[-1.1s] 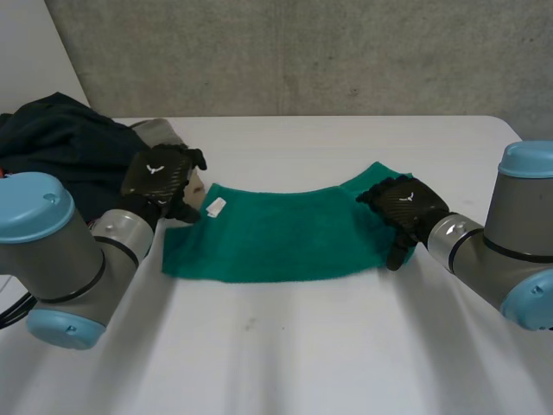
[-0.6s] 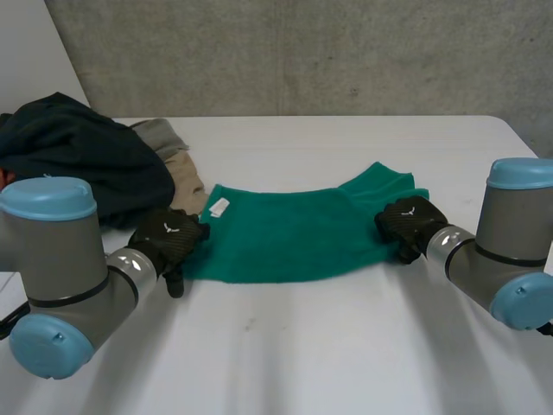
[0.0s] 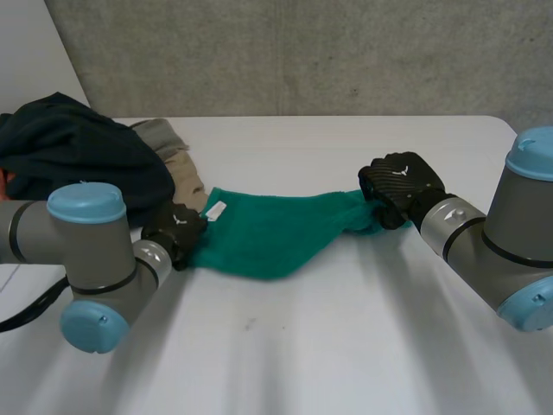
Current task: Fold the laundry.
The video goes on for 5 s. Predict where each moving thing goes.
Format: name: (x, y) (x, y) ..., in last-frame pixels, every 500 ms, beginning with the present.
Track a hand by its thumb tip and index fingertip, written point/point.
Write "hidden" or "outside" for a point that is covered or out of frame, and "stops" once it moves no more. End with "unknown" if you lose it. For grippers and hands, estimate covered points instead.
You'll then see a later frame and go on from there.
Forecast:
green towel: (283, 228) (299, 182) (299, 190) (295, 211) (294, 227) (305, 222) (316, 218) (302, 60) (302, 207) stops
left robot hand: (182, 265)/(200, 240) (161, 154)/(170, 130) (165, 163)/(178, 124) (177, 201)/(195, 145) (184, 225)/(206, 158) (173, 189)/(188, 147) (162, 153)/(170, 135) outside (206, 242)/(220, 199) (168, 262)/(194, 202) (145, 283)/(173, 222)
right robot hand: (385, 224)/(369, 199) (401, 125)/(391, 101) (410, 135)/(399, 111) (416, 173)/(404, 149) (427, 194)/(414, 171) (451, 149)/(439, 130) (475, 105)/(465, 89) outside (459, 227)/(448, 207) (469, 255)/(443, 206) (465, 251)/(443, 221)

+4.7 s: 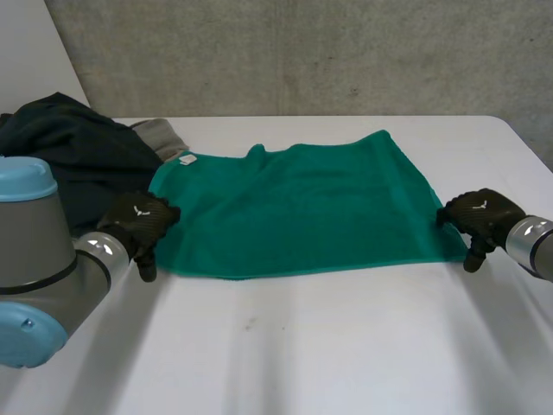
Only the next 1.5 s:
left robot hand: (149, 278)/(177, 216) (143, 286)/(170, 227) (156, 265)/(179, 220) (169, 243)/(188, 213)
right robot hand: (470, 268)/(439, 224) (462, 239)/(445, 220) (464, 233)/(451, 218) (466, 227)/(457, 216)

